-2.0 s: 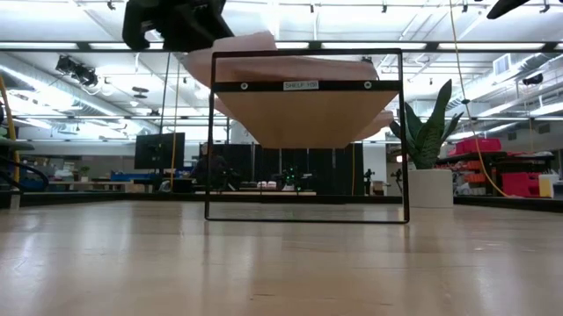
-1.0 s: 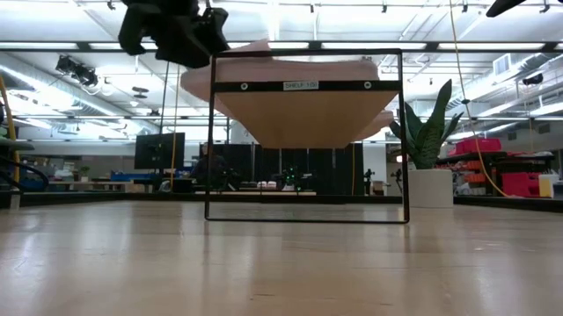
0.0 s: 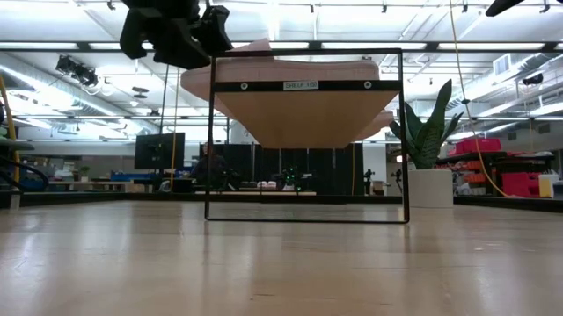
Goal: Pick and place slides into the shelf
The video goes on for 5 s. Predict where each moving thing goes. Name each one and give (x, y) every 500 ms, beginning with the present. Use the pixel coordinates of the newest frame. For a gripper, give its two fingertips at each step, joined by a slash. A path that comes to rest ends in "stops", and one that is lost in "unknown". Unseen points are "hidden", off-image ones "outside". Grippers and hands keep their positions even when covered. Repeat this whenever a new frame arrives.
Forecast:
robot's left gripper: (239, 65)/(219, 74) (237, 65)/(219, 76) (211, 55)/(199, 65) (189, 28)/outside outside outside outside outside outside outside outside
robot's right gripper: outside/(488, 17) outside/(488, 17) outside/(488, 17) outside/(493, 11) outside outside outside (432, 5)/(432, 5) stops

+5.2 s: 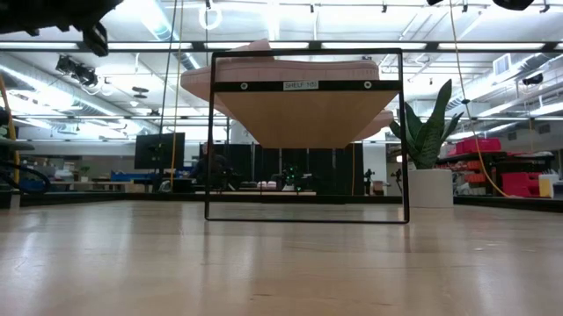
robot's left gripper: outside (137, 24)/(137, 24) (141, 38)/(141, 38) (143, 54)/(143, 54) (141, 76)/(141, 76) (143, 74)/(139, 70) stops
robot's right gripper: (429, 3)/(429, 3) (430, 3)/(430, 3) (430, 3)/(430, 3) (431, 4)/(431, 4) (432, 4)/(432, 4) (445, 7)/(445, 7) outside (450, 28)/(450, 28) (444, 34)/(444, 34) (452, 21)/(452, 21) (452, 32)/(452, 32)

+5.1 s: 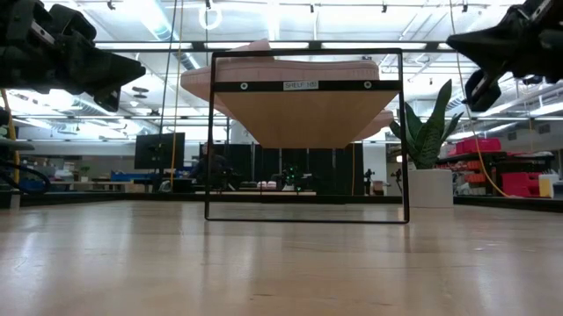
robot's right gripper: (451, 36)/(451, 36) (448, 64)/(448, 64) (446, 79)/(445, 80) stops

